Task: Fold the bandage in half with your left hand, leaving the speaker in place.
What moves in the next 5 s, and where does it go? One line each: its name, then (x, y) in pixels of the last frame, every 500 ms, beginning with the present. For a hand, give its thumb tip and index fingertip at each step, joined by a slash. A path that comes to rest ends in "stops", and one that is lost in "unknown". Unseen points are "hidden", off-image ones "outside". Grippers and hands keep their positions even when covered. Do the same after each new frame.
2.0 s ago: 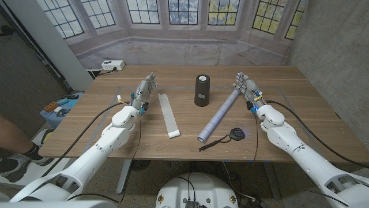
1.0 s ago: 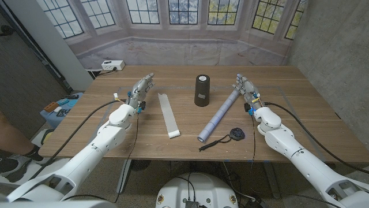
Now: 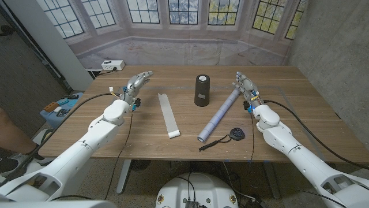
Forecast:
left robot hand: (149, 80)/(152, 73) (146, 77)/(152, 72) (146, 76)/(153, 73) (148, 76)/(153, 76) (150, 76)/(154, 78) (149, 79)/(152, 81) (149, 80)/(152, 83) (151, 79)/(153, 83) (153, 80)/(156, 84) (155, 81)/(156, 85) (156, 82)/(157, 86)
right robot hand: (232, 83)/(237, 73) (232, 82)/(237, 73) (232, 82)/(236, 72) (232, 81)/(236, 71) (232, 80)/(236, 71) (233, 80)/(236, 70) (234, 80)/(237, 70) (235, 81)/(238, 71) (237, 81)/(240, 71) (239, 80)/(242, 71) (240, 80)/(245, 71)

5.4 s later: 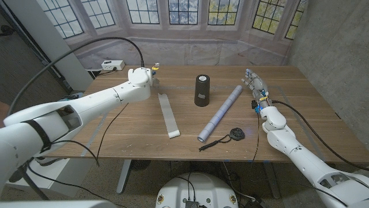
left robot hand: (157, 83)/(158, 87) (158, 86)/(158, 90) (159, 89)/(157, 92) (159, 92)/(156, 93) (160, 93)/(157, 95) (161, 94)/(158, 96) (162, 95)/(159, 96) (162, 95)/(159, 96) (163, 95)/(161, 95) (165, 94)/(162, 95) (167, 94)/(164, 94)

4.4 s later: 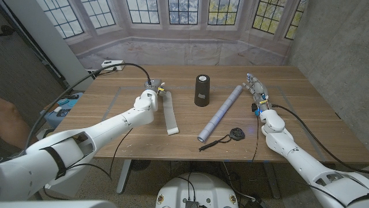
robot's left hand: (163, 95) (165, 94) (167, 95) (168, 95) (169, 95) (169, 94) (168, 94) (168, 94) stops

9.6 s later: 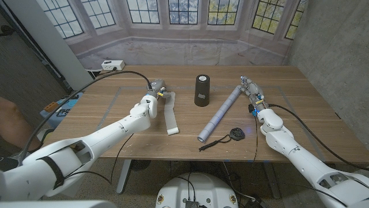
left robot hand: (170, 95)/(168, 93) (171, 96)/(169, 93) (172, 96)/(169, 93) (173, 96)/(170, 94) (172, 96)/(170, 94) (173, 98)/(171, 95) (173, 98)/(172, 95) (174, 99)/(173, 96) stops

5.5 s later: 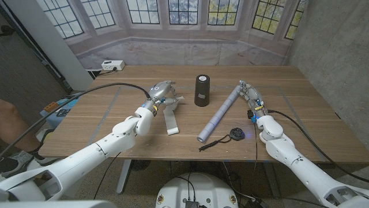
left robot hand: (175, 102)/(175, 98) (175, 103)/(176, 99) (175, 103)/(175, 100) (174, 105)/(175, 102) (172, 106)/(174, 103) (171, 108)/(173, 106) (171, 110)/(173, 108) (170, 113)/(173, 110) (170, 115)/(173, 113) (170, 118)/(174, 115) (169, 121)/(174, 117)

